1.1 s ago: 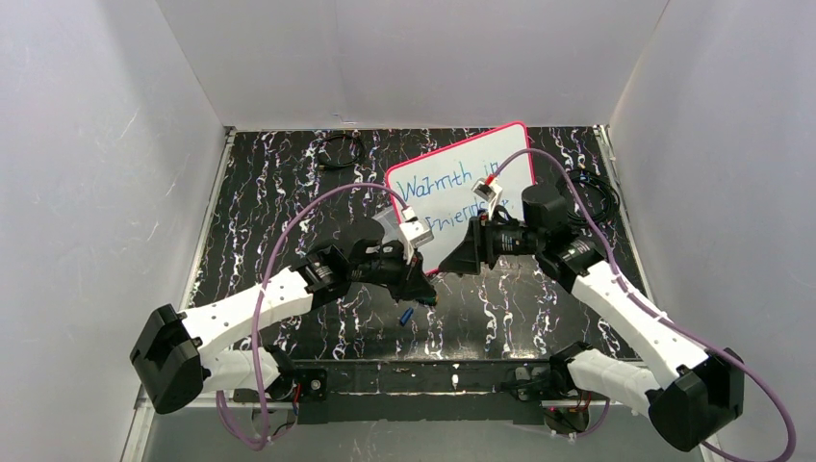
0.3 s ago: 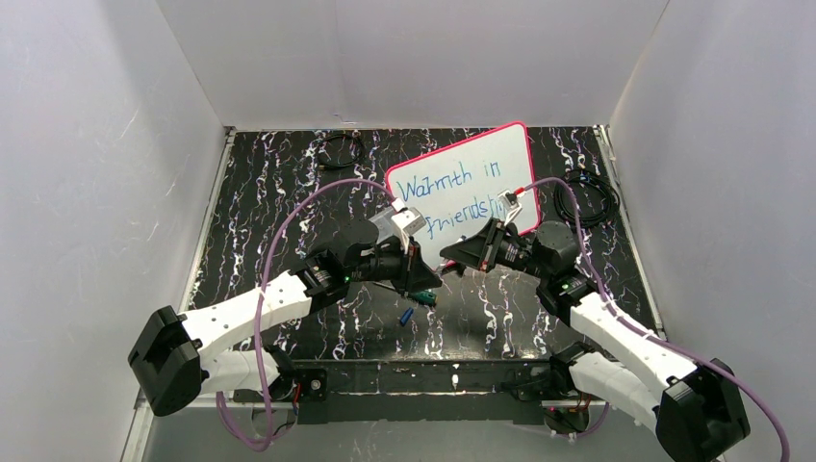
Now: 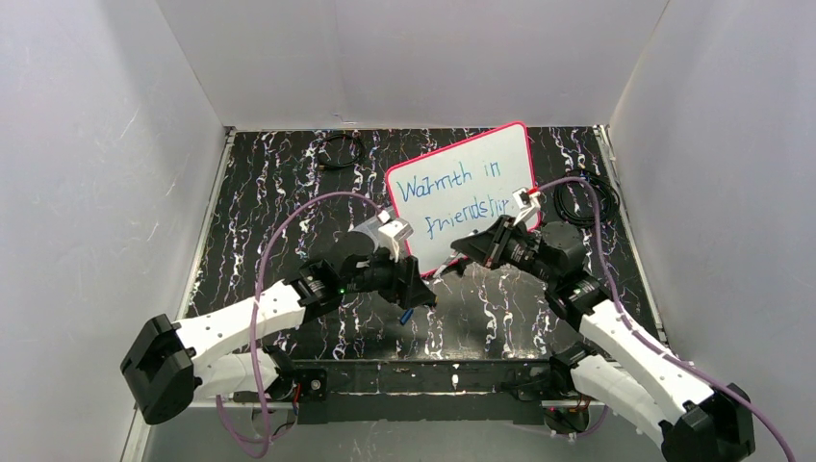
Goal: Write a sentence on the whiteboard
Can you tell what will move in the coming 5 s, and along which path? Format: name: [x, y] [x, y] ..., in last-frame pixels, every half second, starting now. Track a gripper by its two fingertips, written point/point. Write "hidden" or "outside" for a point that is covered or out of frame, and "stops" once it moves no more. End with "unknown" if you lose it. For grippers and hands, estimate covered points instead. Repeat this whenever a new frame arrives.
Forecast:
white marker pen: [446, 264] [474, 255] [477, 255] [469, 265] [452, 282] [444, 292] [443, 294] [442, 295] [441, 296] [442, 292] [443, 287]
blue marker cap: [407, 315] hidden hidden hidden [428, 311] stops
robot's left gripper: [417, 284]/[434, 296] [390, 315]/[406, 324] [398, 313]/[411, 322] [406, 317]/[407, 318] [417, 318]/[418, 319] [426, 320]/[427, 321] [426, 320]/[427, 321] [426, 320]/[427, 321] [425, 319]/[426, 321] [430, 313]/[431, 315] [430, 311]/[431, 313]
robot's right gripper: [454, 242]/[454, 242] [480, 247]/[481, 247] [483, 249]/[485, 249] [481, 251]/[483, 251] [464, 256]/[465, 256] [454, 265]/[455, 265] [452, 268]/[453, 269] [449, 270]/[450, 271] [447, 272]/[448, 272] [445, 277]/[446, 277] [443, 278]/[444, 278]

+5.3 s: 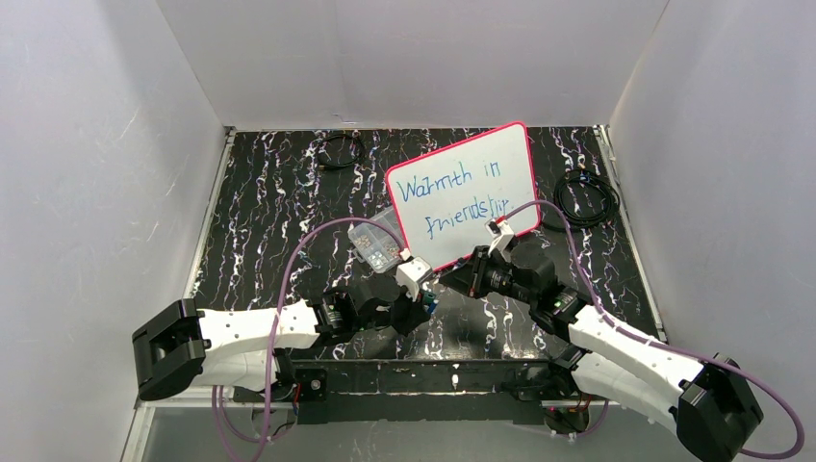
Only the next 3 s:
white marker pen: [444, 283] [444, 285] [444, 287] [445, 291] [462, 321] [470, 313] [473, 310]
blue marker cap: [430, 306] [429, 308] [428, 309] [428, 310] [447, 344] [455, 333] [459, 332]
robot's left gripper: [428, 312]/[430, 313] [426, 313]/[428, 315] [426, 314]/[427, 315] [425, 314]/[427, 316] [398, 276]/[423, 292] [335, 259]/[369, 260] [266, 239]/[308, 231]
robot's right gripper: [440, 279]/[441, 279] [438, 283]/[439, 283] [438, 286]/[439, 286] [442, 288]/[443, 288] [461, 314]/[463, 314] [468, 291]/[495, 300] [509, 226]/[546, 232]

